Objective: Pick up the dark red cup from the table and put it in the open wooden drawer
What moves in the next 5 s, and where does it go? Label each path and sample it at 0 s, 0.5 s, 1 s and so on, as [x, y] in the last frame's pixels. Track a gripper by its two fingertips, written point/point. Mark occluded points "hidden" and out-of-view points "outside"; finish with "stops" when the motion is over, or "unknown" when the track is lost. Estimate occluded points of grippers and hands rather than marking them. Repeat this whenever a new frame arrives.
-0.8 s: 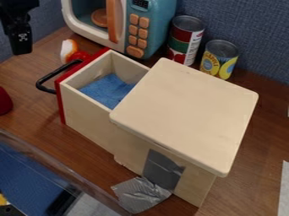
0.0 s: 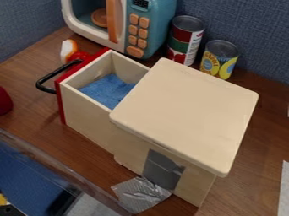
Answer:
dark red cup: [0, 100] [0, 100] [0, 100] [0, 100] [0, 100] [0, 98] [0, 95] [13, 77] [35, 48] [61, 27] [104, 41]
black robot gripper: outside outside outside outside outside outside outside outside outside [53, 39]/[49, 24] [96, 54]/[93, 38]

